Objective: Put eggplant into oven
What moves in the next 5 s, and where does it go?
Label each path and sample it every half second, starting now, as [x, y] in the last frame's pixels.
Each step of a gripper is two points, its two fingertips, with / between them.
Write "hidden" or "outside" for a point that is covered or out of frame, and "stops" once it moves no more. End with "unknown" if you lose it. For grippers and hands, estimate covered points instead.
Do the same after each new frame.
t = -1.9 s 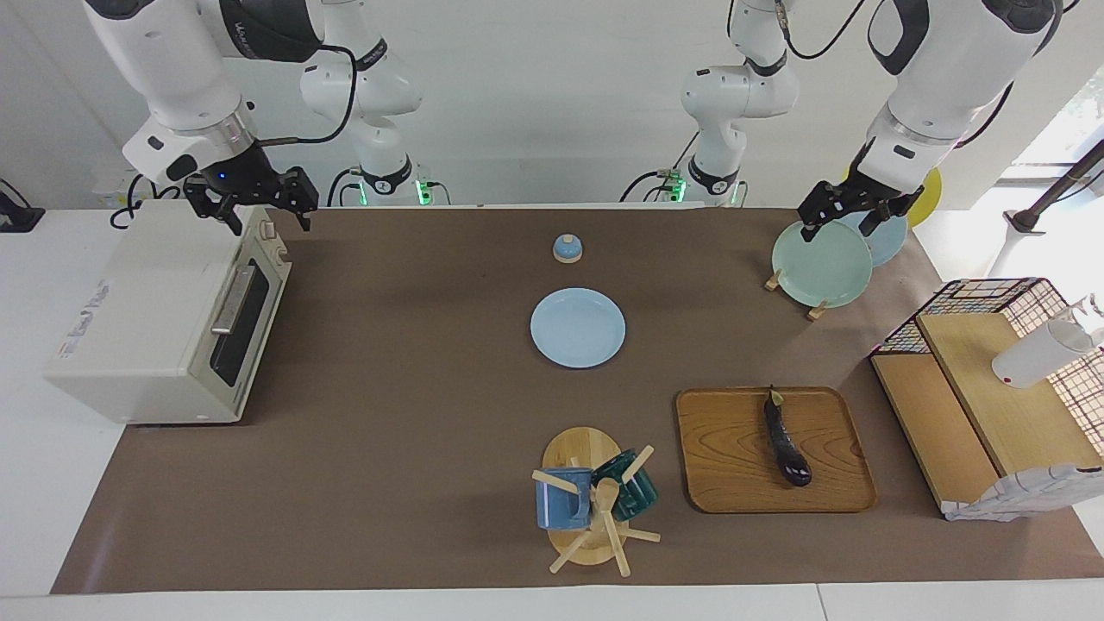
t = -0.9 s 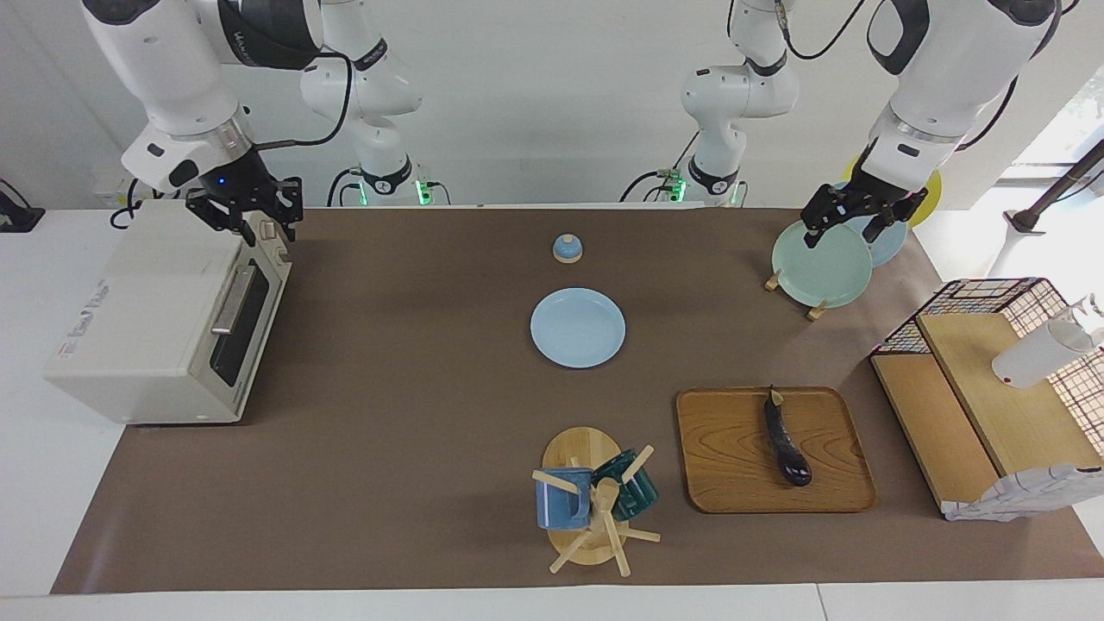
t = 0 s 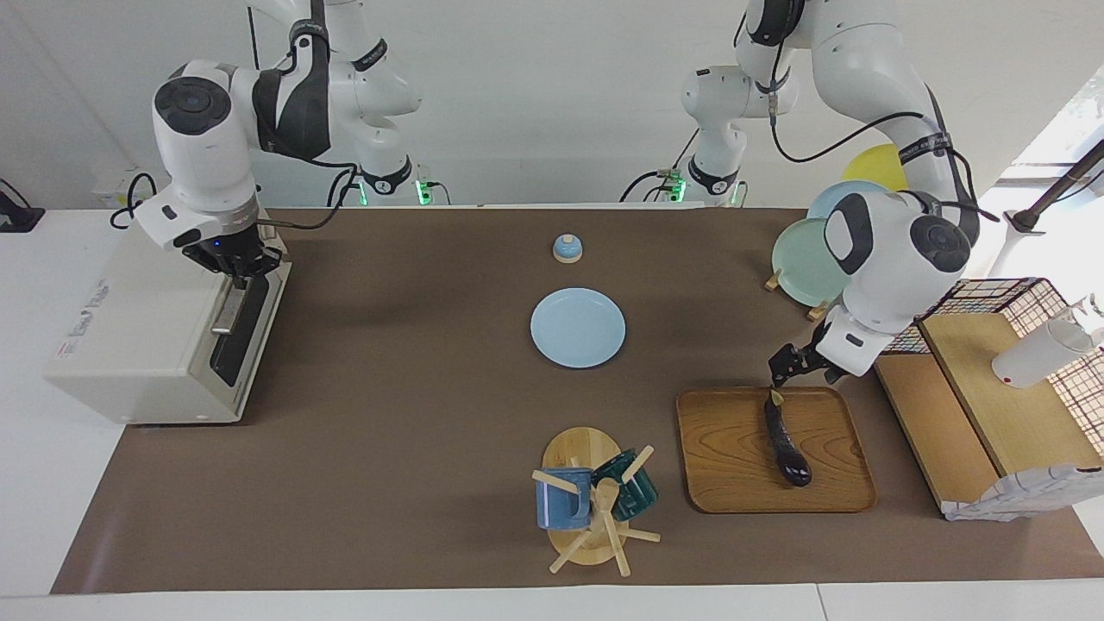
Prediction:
dark purple eggplant: [787, 443] [787, 443] [787, 443] [794, 440] [804, 407] [684, 339] [596, 313] [579, 314] [573, 323] stops
oven door with glass window: [242, 323] [242, 323] [250, 328] [280, 341] [298, 348] stops
robot's left gripper: [781, 383]/[830, 379] [762, 417]/[809, 414] [751, 425]/[796, 425] [761, 426]/[784, 426] [783, 382]/[798, 382] [664, 307]/[679, 306] [566, 296]/[580, 296] [557, 305]/[570, 305] [552, 311]/[577, 311] [636, 299]/[683, 298] [762, 268]/[811, 270]
robot's right gripper: [240, 285]/[241, 285] [231, 294]/[231, 294] [266, 302]/[267, 302] [342, 341]/[342, 341] [352, 352]/[353, 352] [385, 347]/[386, 347] [354, 321]/[390, 322] [353, 316]/[402, 316] [358, 318]/[408, 317] [431, 318]/[480, 309] [585, 303]/[632, 294]

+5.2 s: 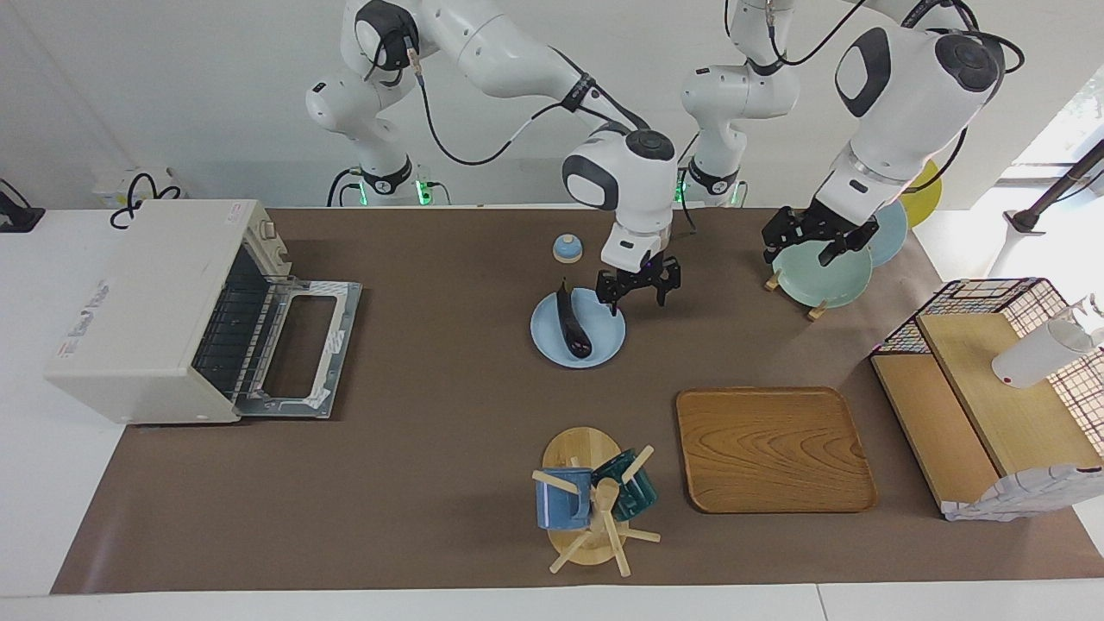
dark purple eggplant: [573, 324] [572, 325] [565, 329] [452, 334] [320, 336] [256, 332] [236, 347] [235, 347] [244, 336] [251, 329] [252, 328]
light blue plate: [578, 328] [577, 328] [569, 332] [467, 330] [338, 327] [268, 317] [250, 318] [244, 322] stops
robot's left gripper: [771, 260]/[822, 261] [776, 260]/[829, 260] [799, 235]/[856, 234] [801, 248]/[858, 247] [800, 248]/[857, 247] [804, 248]/[860, 246] [809, 247]/[866, 246] [824, 248]/[880, 245] stops
robot's right gripper: [616, 318]/[660, 309] [613, 333]/[640, 327] [614, 326]/[617, 326] [524, 321]/[526, 321] [369, 318]/[370, 318] [322, 312]/[323, 312] [299, 317]/[301, 317] [293, 311]/[294, 311] [301, 313]/[319, 309] [369, 343]/[370, 343] [363, 346]/[363, 346]

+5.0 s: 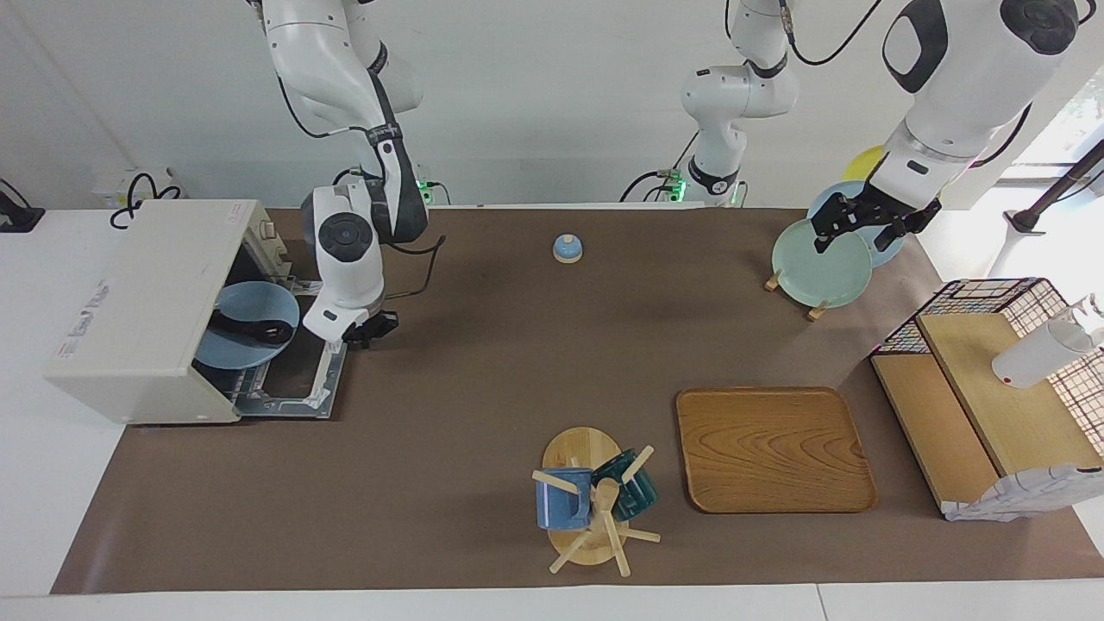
light blue plate: [243, 324] [230, 324] [217, 324] stops
oven door with glass window: [298, 348] [277, 339] [256, 329] [243, 323] stops
robot's right gripper: [362, 346]/[362, 346] [352, 347]/[352, 347] [302, 325]/[302, 325] [236, 303]/[237, 303] [235, 266]/[283, 256] [247, 252]/[308, 245] [241, 253]/[302, 247] [236, 252]/[297, 247] stops

